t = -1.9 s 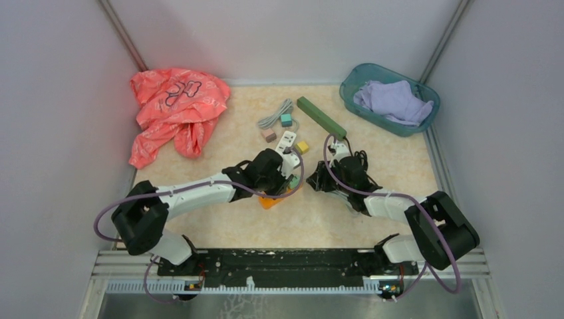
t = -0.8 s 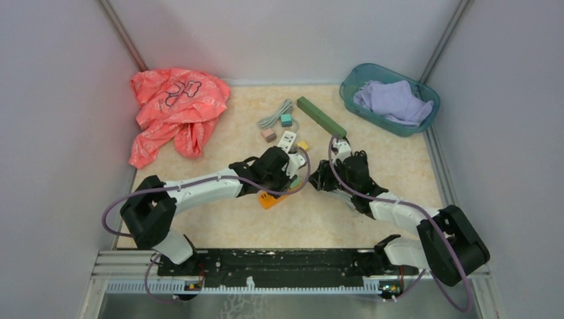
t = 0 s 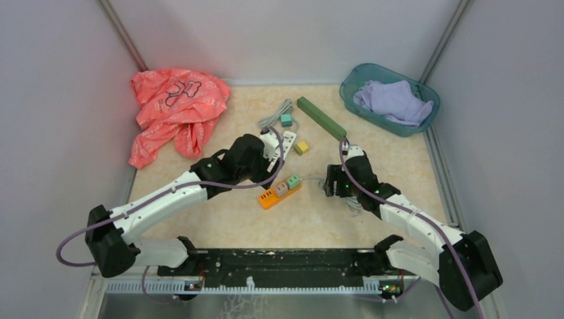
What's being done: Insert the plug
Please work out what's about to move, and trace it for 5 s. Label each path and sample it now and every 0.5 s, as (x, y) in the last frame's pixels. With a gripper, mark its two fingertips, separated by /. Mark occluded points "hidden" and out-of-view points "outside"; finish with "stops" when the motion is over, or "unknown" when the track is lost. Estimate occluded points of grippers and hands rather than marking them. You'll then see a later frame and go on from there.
orange power strip: (279, 192) (279, 192) (254, 195) (226, 196) (214, 195) stops
white power strip: (283, 148) (283, 148) (283, 148) (283, 148) (283, 148) (283, 148) hidden hidden (300, 180) (296, 193) (300, 199)
teal cube plug: (285, 120) (285, 120) (285, 120) (285, 120) (285, 120) (285, 120) (285, 120) (283, 119) (282, 133) (275, 150) (273, 155)
pink cube plug: (269, 135) (269, 135) (269, 135) (269, 135) (269, 135) hidden hidden (269, 135) (268, 139) (263, 146) (261, 150)
light green cube plug: (293, 181) (293, 181) (264, 181) (230, 178) (211, 177) (206, 177) stops
pink cube plug: (281, 188) (281, 188) (255, 191) (227, 190) (213, 189) stops
robot's left gripper: (256, 161)/(275, 174) (225, 153)/(247, 163) (216, 150)/(238, 158) (200, 148)/(223, 151) (196, 147)/(219, 148) (198, 147)/(221, 149) (198, 147)/(221, 149) (199, 147)/(222, 150) (200, 148)/(223, 150) (204, 148)/(226, 151) (207, 149)/(229, 153)
robot's right gripper: (324, 186)/(342, 184) (325, 193)/(339, 191) (297, 193)/(303, 192) (250, 184)/(256, 183) (225, 178)/(235, 174) (246, 155)/(266, 148) (265, 151)/(288, 148) (273, 155)/(288, 154) (292, 176)/(304, 173) (289, 202)/(300, 195) (299, 205)/(310, 198)

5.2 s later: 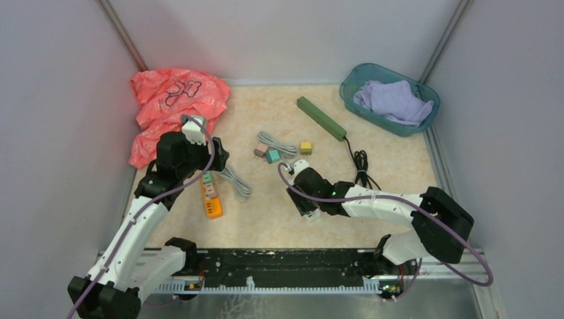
yellow cube plug: (305, 148) hidden (305, 148) (305, 148) (306, 149) (308, 159) (306, 162) (306, 163) stops
robot's left gripper: (205, 150)/(227, 153) (200, 150)/(225, 152) (196, 151)/(222, 152) (202, 153)/(227, 155) (218, 158)/(239, 162) (235, 168)/(253, 167) (262, 170)/(280, 170) (279, 162)/(295, 164) (288, 161)/(304, 164) (292, 160)/(306, 163) (299, 164)/(304, 166)
robot's right gripper: (298, 205)/(311, 196) (299, 170)/(318, 162) (302, 144)/(319, 141) (299, 146)/(314, 145) (301, 148)/(311, 147) (302, 155)/(311, 154) (298, 153)/(307, 153) (299, 151)/(307, 152) (301, 154)/(309, 156) (300, 154)/(307, 157) (299, 158)/(305, 161)

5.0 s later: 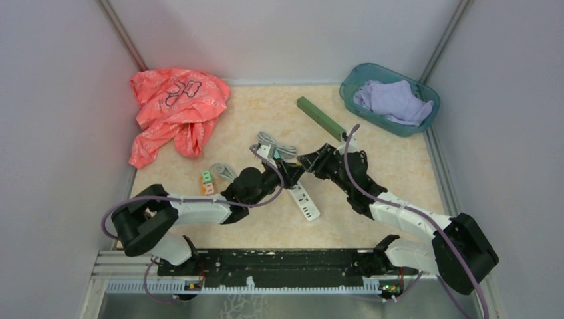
yellow cube plug: (301, 164) (292, 166) (283, 168) (287, 180) (289, 186) (290, 187) (290, 187) (292, 180) (297, 172) (302, 178) hidden
robot's left gripper: (299, 164)/(304, 165) (287, 165)/(291, 167) (277, 169)/(281, 173) (284, 181)/(285, 186) (285, 185)/(286, 191) (287, 187)/(287, 193) (287, 187)/(287, 192) (276, 172)/(282, 184) (270, 176)/(280, 180) (277, 189)/(288, 187) (281, 194)/(291, 189)
robot's right gripper: (299, 157)/(306, 160) (292, 163)/(304, 163) (292, 170)/(306, 155) (291, 184)/(296, 164) (290, 193)/(290, 180) (291, 194)/(290, 184) (290, 191)/(289, 186) (292, 185)/(293, 180) (297, 176)/(301, 173) (304, 182)/(308, 178) (303, 190)/(308, 186)

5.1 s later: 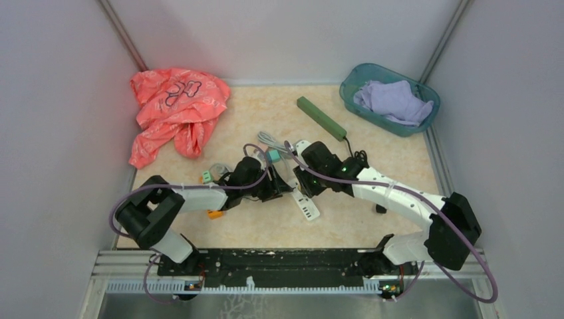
white power strip: (302, 199) (302, 199) (302, 199) (302, 199) (302, 199) (302, 199) (302, 199) (302, 199) (302, 199) (303, 184) (304, 166)
robot's left gripper: (282, 194)/(292, 189) (288, 194)/(294, 191) (289, 194)/(294, 191) (289, 194)/(294, 191) (289, 194)/(294, 191) (289, 193)/(294, 191) (289, 194)/(294, 191) (278, 189)/(288, 183) (250, 172)/(267, 166) (228, 167)/(250, 161) (222, 173)/(245, 169)
robot's right gripper: (303, 191)/(308, 187) (304, 193)/(309, 190) (305, 195)/(310, 192) (305, 196)/(310, 193) (304, 196)/(309, 193) (304, 198)/(309, 195) (304, 198)/(309, 195) (301, 199)/(310, 194) (300, 205)/(317, 196) (300, 211)/(314, 203) (307, 189)/(318, 185)

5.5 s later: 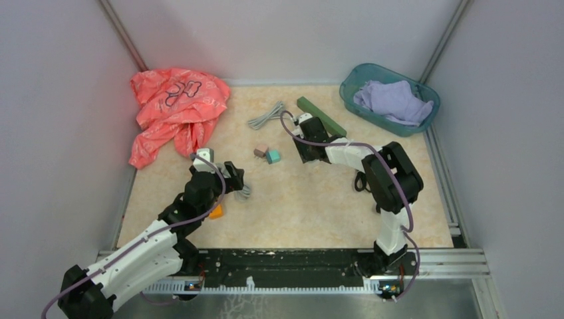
dark green power strip: (321, 118) (321, 118) (321, 118) (321, 118) (323, 116) (322, 118) (302, 126) (284, 147) (279, 167) stops
robot's left gripper: (219, 172)/(242, 169) (219, 173)/(242, 170) (219, 173)/(242, 171) (219, 173)/(242, 171) (219, 172)/(242, 170) (219, 172)/(242, 170) (227, 165)/(249, 161) (227, 162)/(248, 155) (235, 159)/(252, 149) (240, 170)/(253, 157) (248, 165)/(255, 155)
robot's right gripper: (304, 156)/(314, 151) (302, 155)/(319, 145) (326, 130)/(344, 123) (329, 131)/(342, 125) (332, 135)/(337, 132) (338, 133)/(344, 129) (320, 151)/(325, 146) (305, 168)/(309, 162) (301, 179)/(304, 173) stops

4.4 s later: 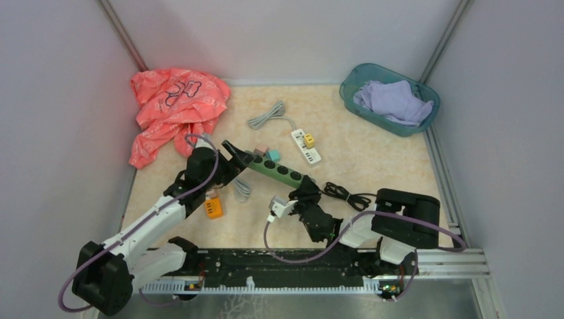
dark green power strip: (280, 172) (279, 171) (279, 172) (277, 179) (280, 186) (286, 191) (291, 192) (300, 190) (307, 191) (305, 188) (303, 187)
robot's left gripper: (240, 168)/(253, 156) (246, 167)/(255, 156) (252, 161)/(255, 155) (253, 164)/(256, 159) (258, 168)/(261, 164) (267, 171)/(269, 168) (271, 173)/(273, 170) (263, 166)/(271, 161) (244, 162)/(260, 157) (239, 165)/(258, 161) (244, 161)/(263, 159)
robot's right gripper: (301, 180)/(304, 175) (301, 179)/(303, 175) (299, 182)/(302, 177) (293, 200)/(301, 184) (285, 204)/(298, 181) (277, 199)/(293, 180) (285, 196)/(292, 189) (298, 194)/(307, 187) (302, 194)/(311, 188) (300, 192)/(310, 187) (298, 190)/(310, 184)

